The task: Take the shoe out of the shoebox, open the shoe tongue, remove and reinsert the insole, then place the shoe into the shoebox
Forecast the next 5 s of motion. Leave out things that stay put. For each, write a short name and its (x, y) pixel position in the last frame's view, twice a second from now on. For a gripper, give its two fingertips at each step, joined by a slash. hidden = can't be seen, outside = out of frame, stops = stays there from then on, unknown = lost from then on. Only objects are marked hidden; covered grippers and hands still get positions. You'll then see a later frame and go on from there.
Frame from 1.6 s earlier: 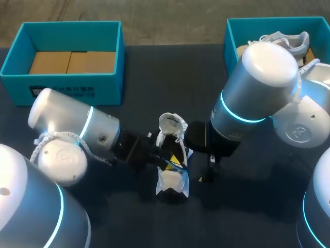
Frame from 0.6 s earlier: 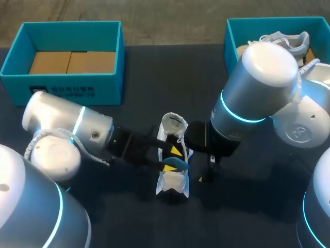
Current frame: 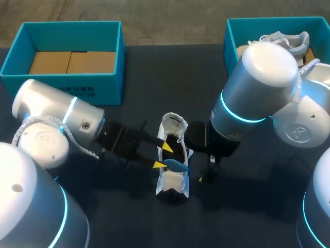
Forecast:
robot's left gripper: (171, 153)/(166, 165) (170, 163)/(169, 164) (170, 162)/(169, 164) (172, 151)/(161, 170) (159, 148)/(147, 166) (139, 148)/(134, 154) (135, 145)/(134, 145) (136, 142)/(135, 143) (149, 141)/(148, 141) (159, 144)/(159, 144) (171, 150)/(171, 150)
robot's right gripper: (203, 180)/(204, 154) (203, 180)/(204, 154) (203, 180)/(204, 154) (203, 180)/(204, 154) (203, 180)/(204, 154) (207, 179)/(207, 153) (236, 178)/(233, 153) (243, 178)/(240, 152) (255, 180)/(252, 154) stops

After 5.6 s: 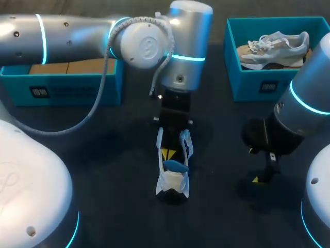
robot's left gripper: (167, 158)/(166, 158) (166, 169)/(166, 169) (171, 173)/(170, 173) (173, 161)/(172, 161) (169, 171)/(169, 171) (174, 168)/(173, 168) (166, 164)/(166, 163) (165, 174)/(164, 174) (168, 170)/(168, 170) (170, 157)/(169, 157) (168, 163)/(168, 163)

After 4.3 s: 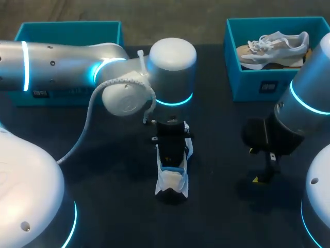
robot's left gripper: (168, 157)/(168, 157) (171, 160)/(170, 160) (167, 173)/(167, 173) (169, 169)/(169, 169) (174, 159)/(173, 159) (167, 169)/(167, 169) (173, 171)/(172, 171) (173, 159)/(172, 159) (173, 160)/(173, 160) (166, 159)/(166, 159) (167, 163)/(167, 163)

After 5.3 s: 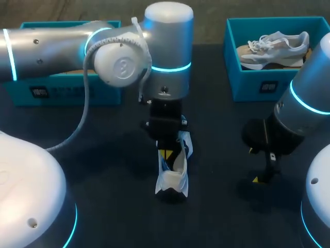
robot's left gripper: (165, 157)/(165, 157) (161, 162)/(160, 162) (166, 164)/(166, 164) (164, 173)/(163, 172) (169, 164)/(168, 164) (166, 162)/(166, 162) (165, 170)/(164, 169) (167, 167)/(167, 167) (163, 168)/(163, 168) (170, 176)/(169, 176) (177, 169)/(177, 169)

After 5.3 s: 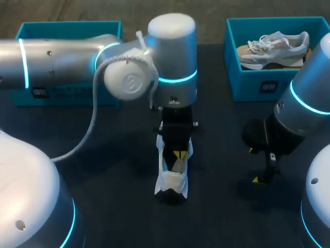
robot's left gripper: (180, 157)/(180, 157) (171, 152)/(170, 152) (168, 151)/(167, 151) (168, 151)/(167, 151) (171, 160)/(171, 159) (168, 159)/(168, 159) (163, 160)/(162, 160) (162, 165)/(162, 165) (163, 167)/(163, 166) (163, 176)/(163, 175) (165, 171)/(164, 171)

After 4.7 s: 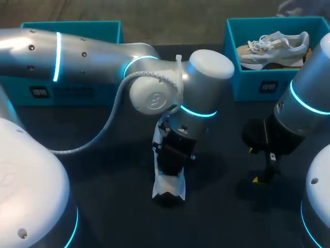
robot's left gripper: (165, 179)/(165, 179) (162, 166)/(162, 166) (167, 151)/(167, 151) (164, 154)/(163, 154) (156, 156)/(156, 156) (154, 163)/(154, 163) (158, 167)/(158, 167) (162, 169)/(161, 168) (157, 158)/(157, 158) (160, 166)/(160, 166) (162, 169)/(161, 169)

